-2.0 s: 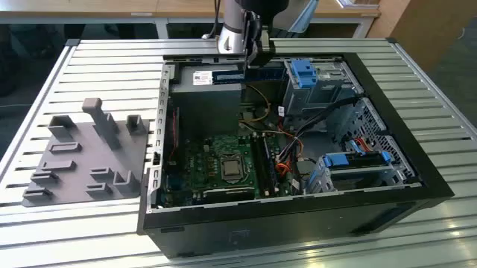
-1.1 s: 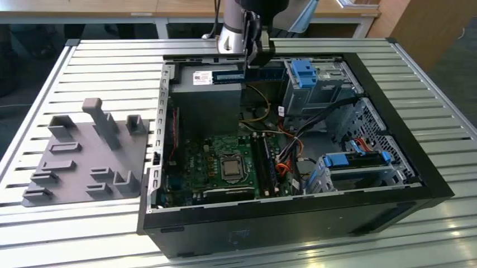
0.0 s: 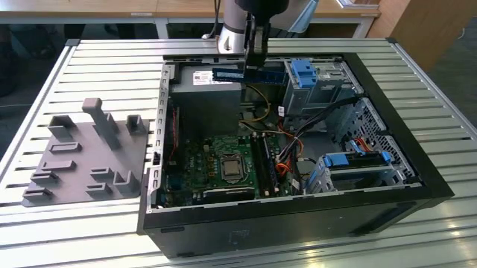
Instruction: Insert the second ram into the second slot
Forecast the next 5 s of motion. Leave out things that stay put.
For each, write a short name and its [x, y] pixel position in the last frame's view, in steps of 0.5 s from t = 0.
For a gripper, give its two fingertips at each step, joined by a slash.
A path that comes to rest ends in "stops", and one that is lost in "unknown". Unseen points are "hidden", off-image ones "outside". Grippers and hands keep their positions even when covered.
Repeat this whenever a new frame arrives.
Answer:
blue RAM stick: [249, 76] [249, 79] [250, 82] [250, 83] [251, 85] [251, 86] [251, 87] [252, 88] [252, 89] stops
black robot gripper: [251, 69]/[250, 72] [252, 73]/[251, 76] [252, 76]/[251, 79] [252, 78]/[251, 81] [252, 80]/[251, 83] [252, 81]/[250, 84] [252, 82]/[250, 85] [253, 82]/[250, 85] [253, 84]/[250, 86] stops

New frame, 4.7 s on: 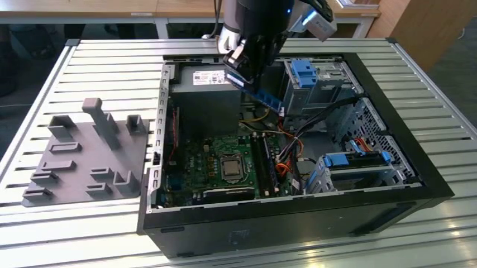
blue RAM stick: [253, 91] [253, 92] [253, 93] [253, 93] [253, 94] [253, 95] [253, 96] [253, 99] [253, 102] [254, 108] [255, 113]
black robot gripper: [253, 86]/[250, 88] [254, 87]/[250, 89] [254, 87]/[250, 90] [254, 88]/[250, 90] [255, 89]/[250, 91] [255, 90]/[251, 91] [256, 92]/[251, 92] [256, 94]/[251, 95] [256, 98]/[251, 99] [256, 103]/[252, 104] [257, 108]/[252, 109]

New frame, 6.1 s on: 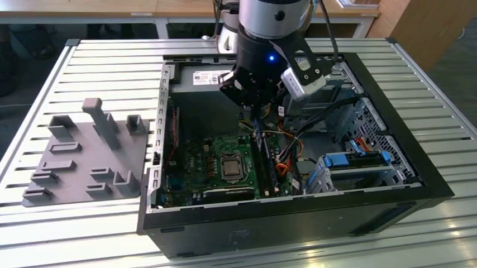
blue RAM stick: [256, 124] [260, 129] [263, 133] [263, 137] [263, 140] [262, 143] [262, 146] [261, 148] [261, 150] stops
black robot gripper: [258, 119]/[253, 120] [262, 124]/[257, 124] [265, 128]/[260, 129] [265, 132]/[260, 133] [264, 135]/[260, 135] [264, 138]/[259, 138] [263, 141]/[259, 142] [263, 143]/[258, 144] [262, 145]/[258, 146] stops

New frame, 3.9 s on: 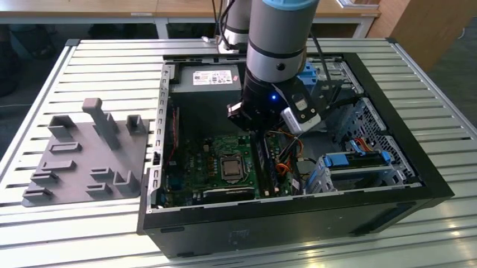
blue RAM stick: [261, 150] [261, 151] [261, 153] [261, 155] [262, 156] [263, 157] [263, 158] [264, 159] stops
black robot gripper: [262, 144]/[258, 145] [263, 146]/[258, 147] [263, 148]/[258, 149] [263, 150]/[258, 150] [263, 151]/[259, 152] [264, 152]/[260, 153] [265, 153]/[260, 154] [266, 154]/[261, 155] stops

